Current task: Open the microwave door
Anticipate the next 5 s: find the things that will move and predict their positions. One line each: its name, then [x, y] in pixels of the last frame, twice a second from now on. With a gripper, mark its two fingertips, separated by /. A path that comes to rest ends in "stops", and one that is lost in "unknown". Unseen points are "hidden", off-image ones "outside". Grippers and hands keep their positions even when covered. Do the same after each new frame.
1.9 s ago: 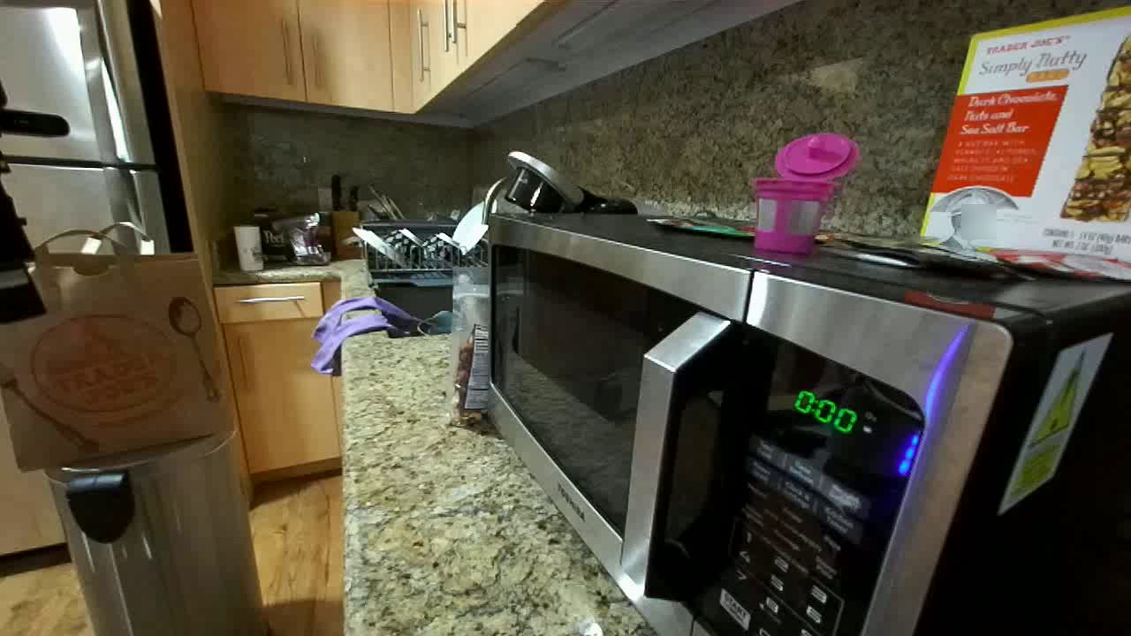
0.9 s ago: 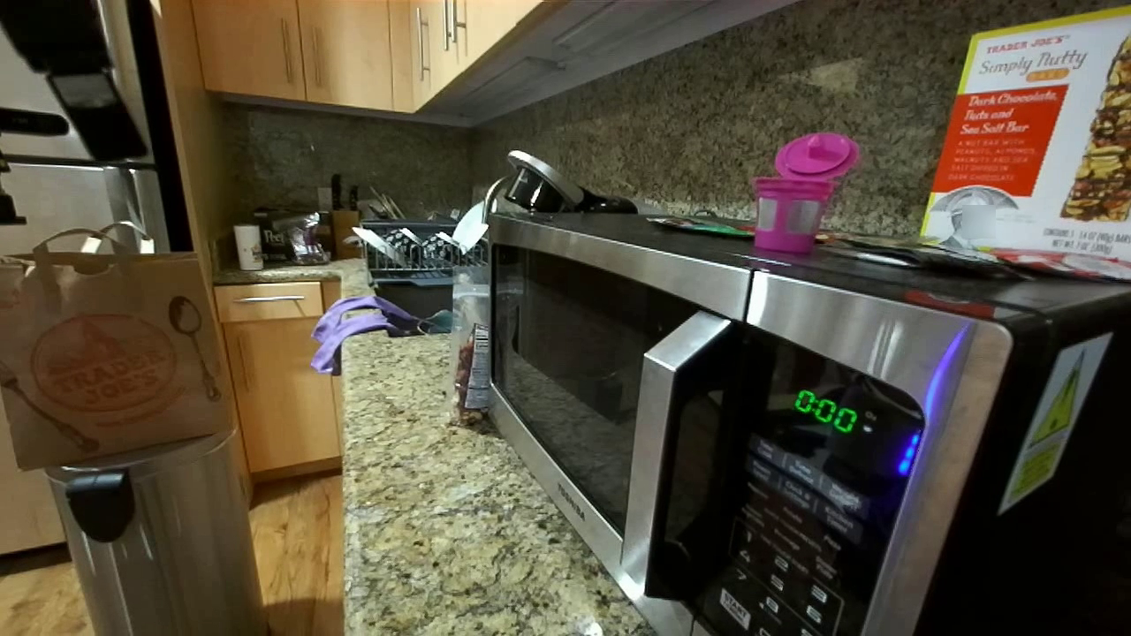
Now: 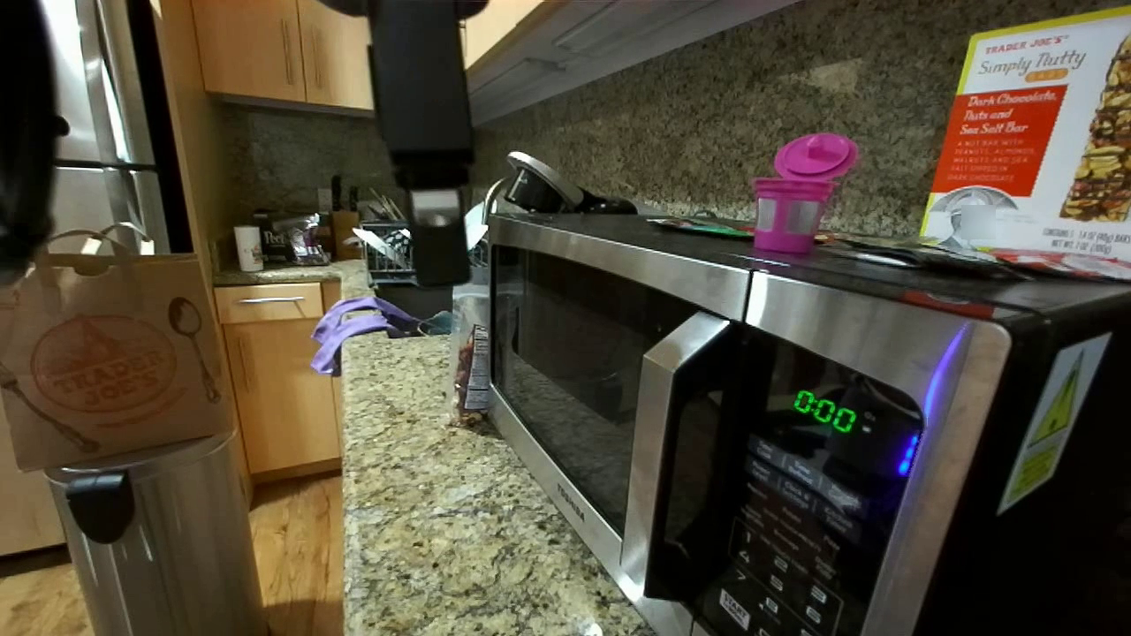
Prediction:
black robot gripper: [444, 281]/[424, 247] [484, 289]/[453, 256] [495, 343]/[468, 300] [459, 469]/[463, 396] [423, 594]/[457, 492] [434, 620]/[471, 511] [454, 612]/[484, 503] [432, 623]/[466, 515] [446, 564]/[482, 461] [466, 492]/[500, 394] [527, 449]/[542, 359]

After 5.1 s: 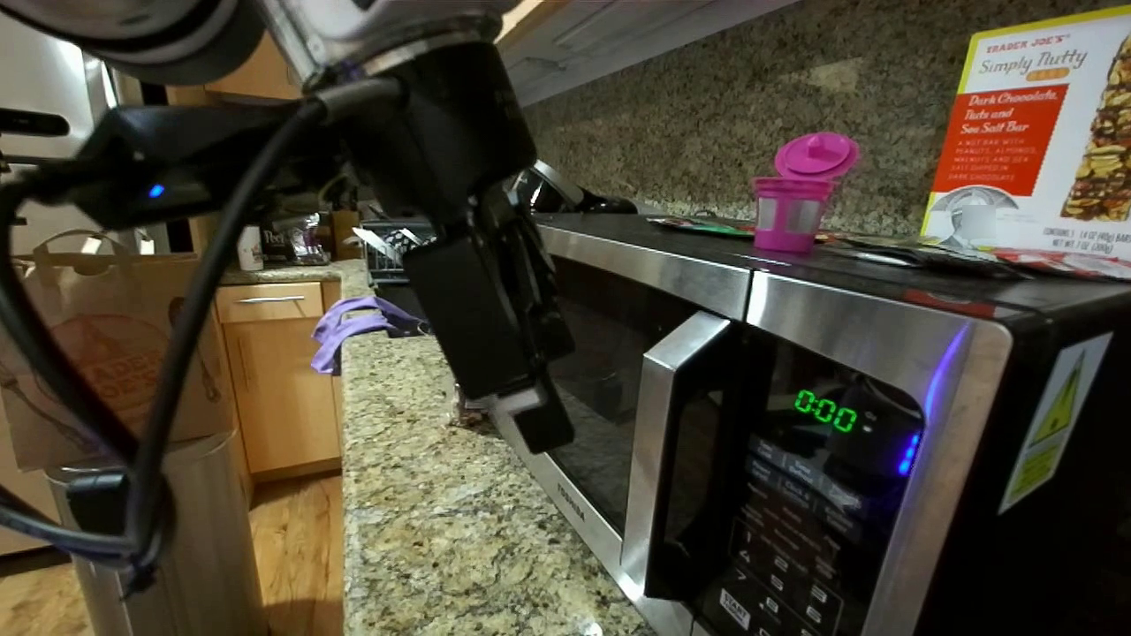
microwave door with steel handle: [597, 390] [597, 390] [597, 390] [597, 390] [597, 390] [597, 390] [594, 394] [563, 415] [492, 420] [424, 424] [394, 425]
black robot gripper: [550, 442]/[557, 353] [673, 366]/[607, 292] [661, 341]/[567, 295] [687, 358]/[595, 310] [712, 374]/[622, 325] [713, 418]/[640, 358] [678, 428]/[636, 373] [557, 418]/[543, 353] [436, 463]/[437, 349] [314, 506]/[336, 344] [210, 475]/[292, 318]

